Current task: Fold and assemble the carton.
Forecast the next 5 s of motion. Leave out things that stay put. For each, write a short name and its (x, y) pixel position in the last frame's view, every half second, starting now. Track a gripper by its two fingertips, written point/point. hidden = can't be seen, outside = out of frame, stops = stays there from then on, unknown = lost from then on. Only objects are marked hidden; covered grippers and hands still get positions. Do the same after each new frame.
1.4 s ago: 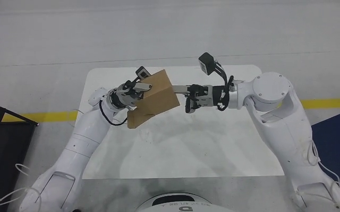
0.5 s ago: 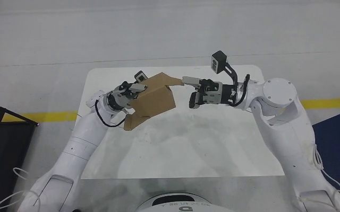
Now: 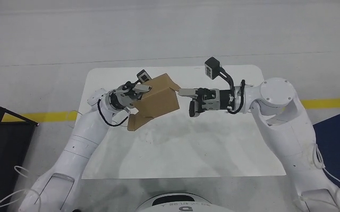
brown cardboard carton: (156, 99) (158, 102) (159, 105) (158, 104) (147, 102) (159, 126) (144, 123) (146, 115) (147, 144) stops
robot's left gripper: (152, 89)/(152, 89) (157, 93)/(156, 93) (154, 91)/(154, 90) (142, 89)/(141, 88) (147, 91)/(147, 90) (163, 130)/(164, 130) (158, 127)/(158, 127) (157, 120)/(160, 120) (146, 112)/(173, 114) (112, 102)/(134, 91) (130, 153)/(145, 143)
robot's right gripper: (180, 91)/(187, 109) (166, 99)/(176, 115) (199, 77)/(197, 100) (256, 58)/(228, 81) (277, 62)/(241, 78) (287, 67)/(250, 82) (288, 67)/(250, 82) (262, 83)/(230, 97) (257, 84)/(226, 98) (212, 101)/(207, 100) (213, 101)/(208, 99)

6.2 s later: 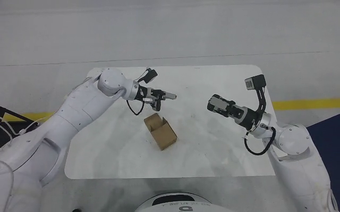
brown cardboard carton: (161, 132) (161, 132) (161, 132) (161, 132) (164, 121) (168, 109) (169, 106) (170, 108) (170, 110) (168, 110) (171, 119)
robot's left gripper: (160, 107)/(177, 97) (119, 103)/(129, 90) (113, 111)/(123, 98) (113, 111)/(123, 98) (113, 111)/(123, 98) (113, 111)/(123, 98) (117, 108)/(130, 98) (128, 97)/(148, 99) (146, 94)/(162, 96) (163, 94)/(163, 94) (172, 101)/(172, 101)
robot's right gripper: (213, 101)/(208, 99) (171, 121)/(187, 109) (155, 125)/(176, 109) (158, 124)/(167, 118) (154, 102)/(154, 102) (175, 90)/(175, 90) (181, 91)/(181, 91) (179, 97)/(179, 97) (181, 100)/(181, 100) (176, 103)/(185, 100) (190, 110)/(214, 101)

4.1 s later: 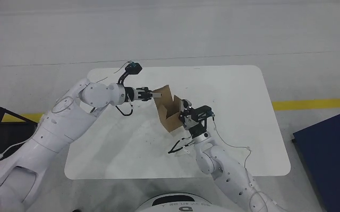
brown cardboard carton: (170, 110) (167, 109) (173, 122) (168, 128) (165, 124) (164, 118) (164, 115) (164, 115) (163, 115) stops
robot's left gripper: (148, 93)/(163, 96) (163, 93)/(164, 93) (173, 105)/(174, 105) (160, 98)/(175, 112) (137, 89)/(157, 101) (127, 98)/(147, 106) (125, 103)/(142, 107) (120, 107)/(137, 106) (117, 107)/(134, 105) (117, 107)/(134, 105) (118, 111)/(136, 110)
robot's right gripper: (180, 100)/(180, 100) (173, 104)/(189, 99) (190, 112)/(214, 103) (176, 129)/(196, 109) (165, 146)/(180, 120) (156, 134)/(175, 113) (164, 128)/(186, 105) (152, 137)/(163, 106) (159, 136)/(157, 117) (156, 139)/(152, 119) (161, 137)/(158, 119)

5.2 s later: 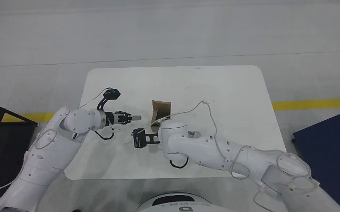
robot's left gripper: (121, 117)/(142, 118) (132, 119)/(153, 124) (132, 117)/(153, 121) (124, 117)/(144, 118) (120, 118)/(139, 117) (119, 119)/(139, 118) (120, 118)/(139, 118) (120, 119)/(139, 118) (123, 116)/(144, 116) (141, 116)/(160, 119) (145, 116)/(164, 118)
robot's right gripper: (163, 136)/(161, 118) (159, 136)/(157, 118) (157, 135)/(157, 118) (159, 137)/(160, 126) (160, 137)/(162, 124) (160, 140)/(164, 119) (159, 145)/(163, 119) (152, 144)/(157, 112) (151, 139)/(162, 104) (173, 130)/(200, 103) (176, 135)/(203, 108)

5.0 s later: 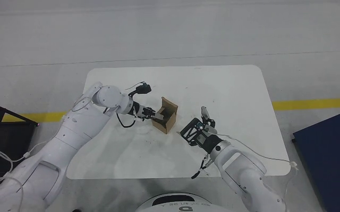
brown cardboard carton: (165, 116) (165, 116) (166, 114) (168, 113) (168, 116) (167, 116) (166, 115) (164, 115) (159, 115) (155, 117) (154, 119)
robot's left gripper: (145, 116)/(164, 118) (137, 109)/(154, 109) (151, 116)/(162, 119) (157, 114)/(158, 114) (154, 114)/(171, 115) (134, 102)/(146, 102) (134, 107)/(146, 109) (133, 106)/(144, 109) (124, 105)/(133, 108) (118, 104)/(127, 106) (119, 106)/(127, 107)
robot's right gripper: (176, 135)/(203, 108) (176, 135)/(203, 108) (176, 135)/(203, 108) (176, 135)/(203, 108) (182, 128)/(211, 108) (173, 123)/(198, 112) (169, 121)/(183, 117) (165, 117)/(179, 113) (160, 116)/(170, 114) (156, 119)/(167, 117) (162, 116)/(162, 116)

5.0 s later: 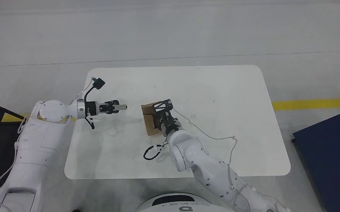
brown cardboard carton: (154, 119) (160, 120) (160, 120) (161, 121) (161, 123) (161, 123) (161, 120) (159, 118) (157, 117) stops
robot's left gripper: (119, 106)/(127, 107) (129, 103)/(140, 105) (133, 101)/(151, 103) (142, 107)/(160, 113) (145, 109)/(163, 117) (144, 109)/(163, 118) (144, 109)/(162, 118) (144, 107)/(163, 116) (134, 102)/(152, 106) (125, 104)/(144, 108) (122, 108)/(139, 109)
robot's right gripper: (162, 116)/(162, 116) (154, 123)/(174, 107) (165, 141)/(184, 117) (167, 133)/(186, 111) (163, 140)/(179, 113) (165, 132)/(181, 110) (161, 130)/(171, 114) (167, 127)/(174, 116) (157, 135)/(168, 108) (156, 117)/(158, 112) (158, 111)/(158, 110)

